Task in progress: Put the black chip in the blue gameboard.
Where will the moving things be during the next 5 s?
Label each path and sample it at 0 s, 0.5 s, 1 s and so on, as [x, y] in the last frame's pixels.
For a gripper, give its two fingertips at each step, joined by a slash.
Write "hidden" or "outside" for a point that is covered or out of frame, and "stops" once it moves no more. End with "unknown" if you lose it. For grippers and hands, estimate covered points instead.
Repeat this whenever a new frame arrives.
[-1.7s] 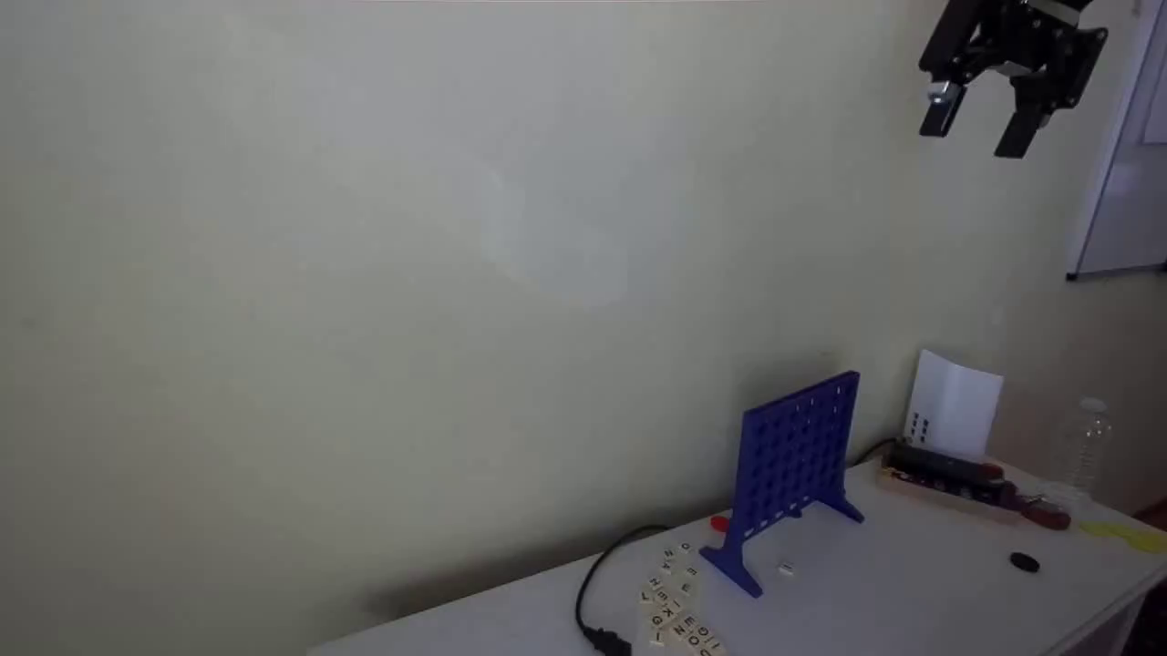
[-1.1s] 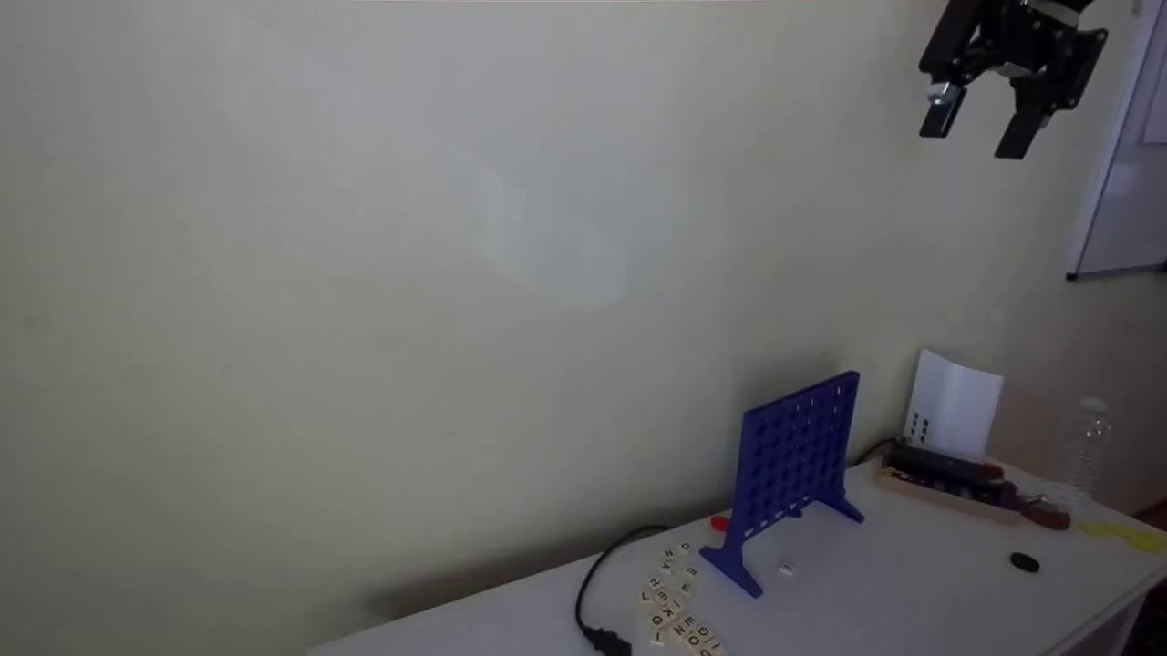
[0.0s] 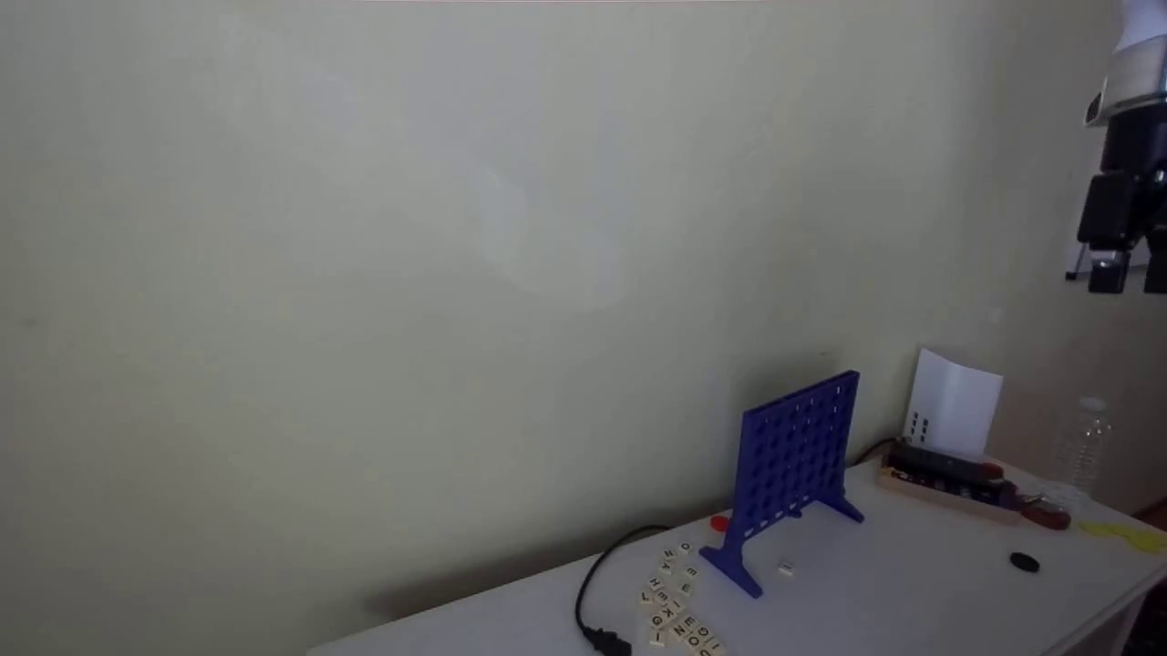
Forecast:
gripper: [1161, 292]/[1108, 292] [1156, 324]/[1110, 332] [1155, 325]/[1108, 333] [1145, 358]/[1101, 366] [1104, 416]/[1065, 430] [1085, 443]/[1047, 456] [1078, 467]/[1040, 482] [1062, 513]/[1029, 534] [1046, 515]/[1021, 539] [1026, 521]/[1009, 547] [1021, 529]/[1011, 555]

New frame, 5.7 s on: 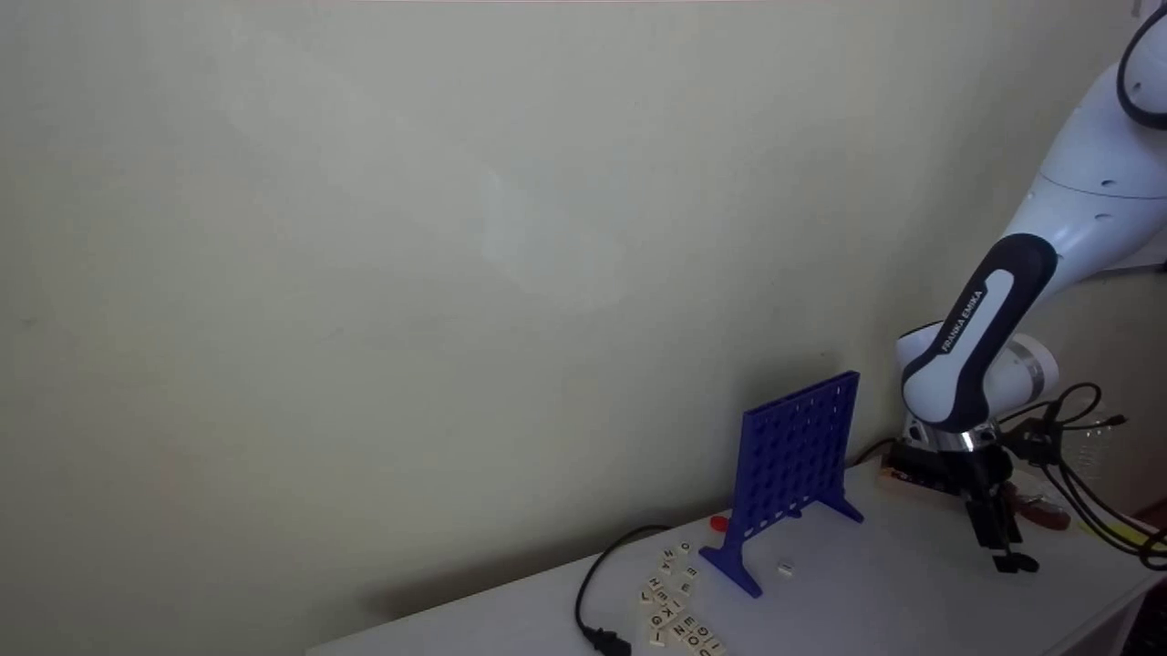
black chip: [1025, 561] [1025, 561] [1025, 561] [1025, 561] [1025, 561] [1025, 561] [1025, 561] [1025, 561] [1017, 541] [1008, 519] [999, 497]
gripper: [1015, 542]/[1010, 570] [1016, 546]/[1013, 573] [1021, 543]/[1024, 574] [1029, 551]/[1034, 573] [1028, 548]/[1035, 575] [1027, 550]/[1032, 570] [1028, 553]/[1030, 566] [1028, 553]/[1030, 565] [1015, 540]/[1017, 553] [1018, 515]/[1019, 528] [1003, 482]/[1001, 495]

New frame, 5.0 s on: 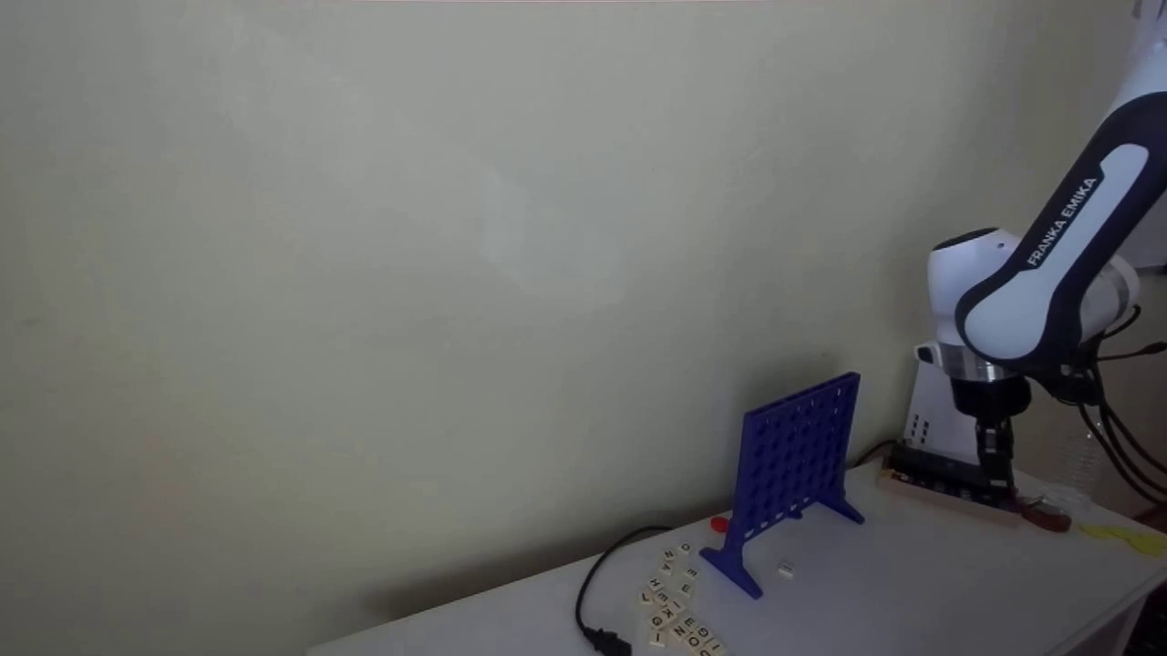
black chip: [999, 497] [971, 467] [930, 439] [901, 424] [900, 406] [902, 386] [888, 368] [884, 361] [882, 362] [872, 364] [865, 362]
gripper: [1003, 482]/[1001, 495] [976, 454]/[973, 468] [934, 433]/[930, 445] [898, 419]/[892, 432] [903, 402]/[897, 414] [906, 385]/[899, 396] [892, 365]/[884, 374] [888, 361]/[880, 369] [887, 361]/[879, 370] [875, 365]/[867, 373] [871, 360]/[863, 368]

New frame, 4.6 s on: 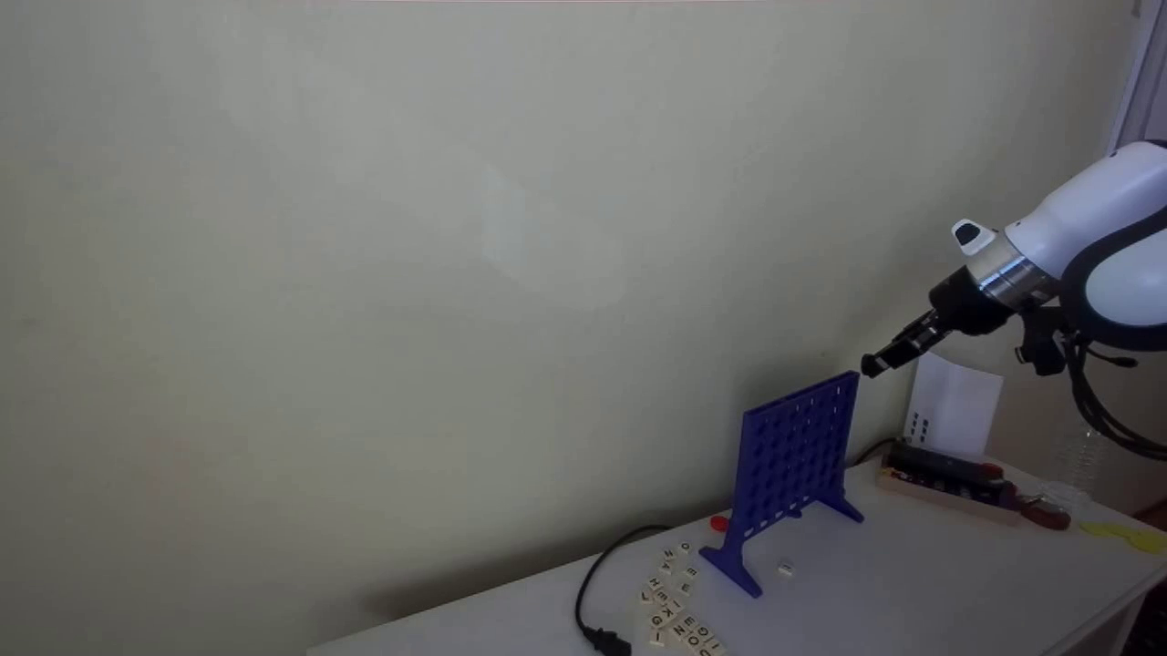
black chip: [870, 364] [864, 361] [859, 363] [859, 364] [859, 364] [859, 364] [853, 365] [847, 366] stops
gripper: [874, 365]/[866, 372] [869, 360]/[861, 367] [864, 362]/[855, 369] [864, 364]/[855, 371] [864, 364]/[855, 371] [863, 364]/[855, 370] [862, 363]/[853, 370] [853, 362]/[846, 370] [841, 364]/[834, 373] stops

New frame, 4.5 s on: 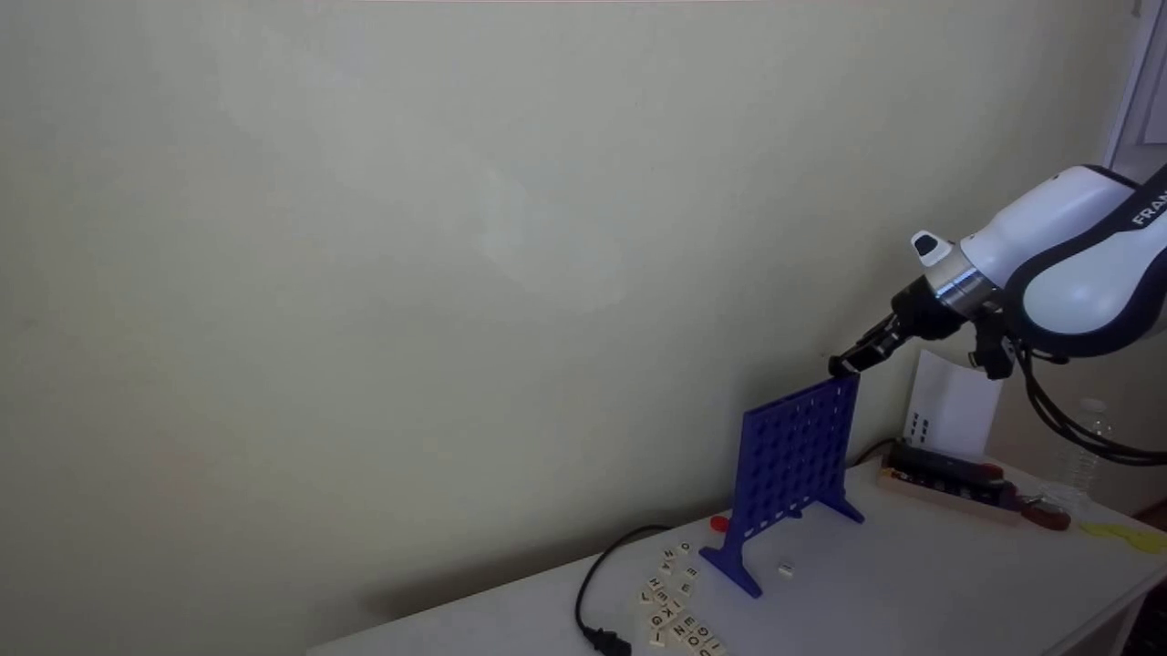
black chip: [837, 366] [838, 366] [838, 365] [839, 365] [840, 366] [845, 364] [849, 365] [852, 368] [855, 371] [859, 373] [850, 452]
gripper: [840, 365]/[833, 373] [839, 358]/[832, 367] [838, 361]/[831, 370] [842, 365]/[835, 372] [844, 365]/[836, 372] [852, 362]/[843, 369] [853, 367]/[844, 374] [856, 370]/[848, 377] [861, 371]/[852, 378] stops

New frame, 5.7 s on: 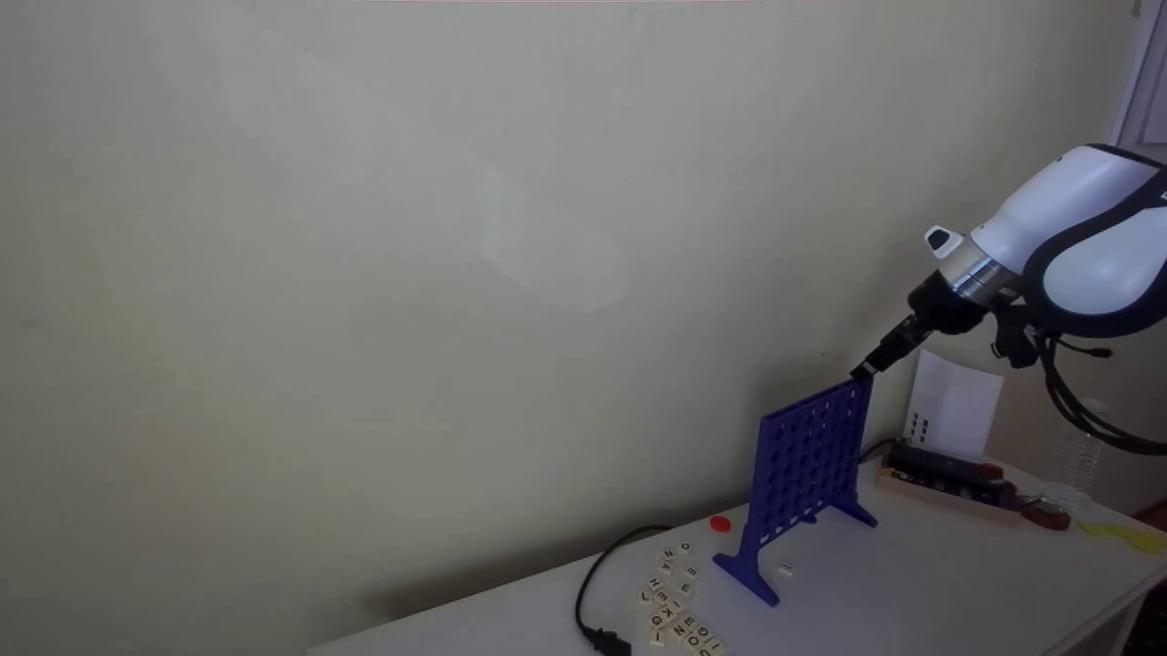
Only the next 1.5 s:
gripper: [877, 358]/[856, 378] [879, 354]/[856, 371] [902, 370]/[876, 385] [925, 378]/[890, 393]

